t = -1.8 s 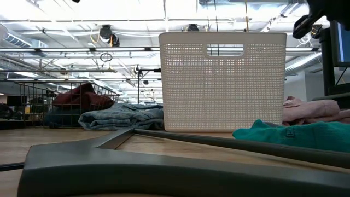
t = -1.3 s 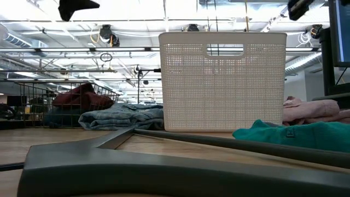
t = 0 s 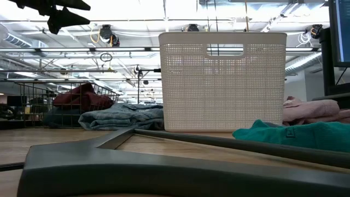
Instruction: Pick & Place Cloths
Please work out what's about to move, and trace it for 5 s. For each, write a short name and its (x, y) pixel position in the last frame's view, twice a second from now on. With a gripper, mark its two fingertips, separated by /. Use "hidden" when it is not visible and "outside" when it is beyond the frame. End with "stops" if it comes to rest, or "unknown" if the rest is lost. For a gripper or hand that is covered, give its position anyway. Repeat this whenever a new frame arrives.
robot's left gripper: (91, 22)/(91, 9) (91, 22)/(91, 9) (91, 22)/(91, 9) (91, 22)/(91, 8) (91, 22)/(91, 9) (91, 22)/(91, 9) (91, 22)/(91, 8) (91, 22)/(91, 9) (91, 22)/(91, 9) (91, 23)/(92, 8) (94, 2)/outside

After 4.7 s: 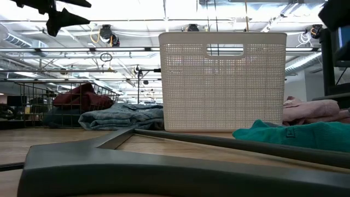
black Puma garment: (349, 110) (345, 104) (328, 71) (283, 58) (236, 50) (189, 41) (160, 37) (157, 41) (155, 44) (177, 43) (148, 48)
teal sock: (298, 136) (298, 136) (295, 135) (280, 134) (262, 133) (245, 131) (234, 130) stops
robot's left gripper: (91, 22)/(92, 6) outside outside outside outside outside outside outside outside outside outside

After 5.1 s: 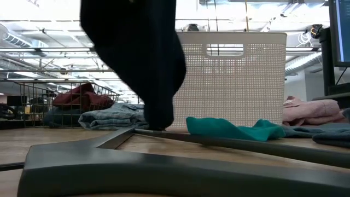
black Puma garment: (138, 50) (160, 48) (133, 43) (106, 37) (86, 37) (78, 51) (75, 75) (71, 95) (66, 103) stops
robot's left gripper: outside outside outside outside outside outside (99, 32)/(99, 32) (101, 70)/(101, 70) (92, 94)/(92, 94) (92, 95)/(97, 94) (95, 69)/(105, 64)

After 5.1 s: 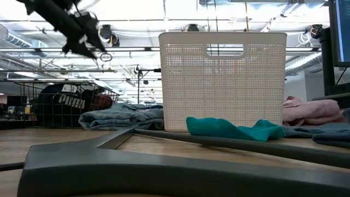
teal sock: (234, 130) (234, 130) (234, 130) (234, 130) (234, 130) (234, 130) (234, 130) (236, 127) (240, 120) (244, 113) (230, 58)
robot's left gripper: (98, 59)/(106, 53) (109, 14)/outside (112, 2)/outside (112, 4)/outside (112, 5)/outside (112, 5)/outside (112, 7)/outside (111, 10)/outside (111, 10)/outside (111, 10)/outside outside
robot's right gripper: outside outside outside outside outside (273, 41)/(259, 44) (279, 86)/(262, 84) (274, 119)/(258, 113) (268, 138)/(256, 131) (266, 130)/(265, 129) (247, 49)/(247, 49)

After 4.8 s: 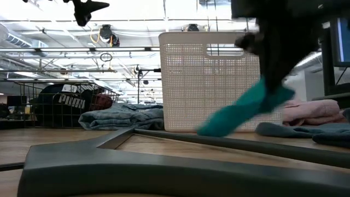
teal sock: (246, 108) (214, 8) hidden hidden hidden hidden hidden hidden hidden (12, 13) hidden
robot's left gripper: (109, 5)/outside outside outside outside outside outside outside outside outside outside outside
robot's right gripper: (261, 92)/(261, 92) outside outside outside outside outside outside outside outside outside outside

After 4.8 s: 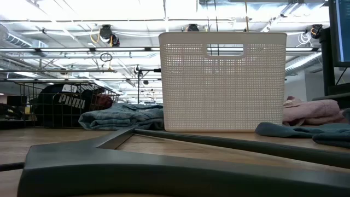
robot's right gripper: outside outside outside outside outside outside outside outside (344, 40)/(347, 43) (340, 48)/(346, 51) (345, 84)/outside

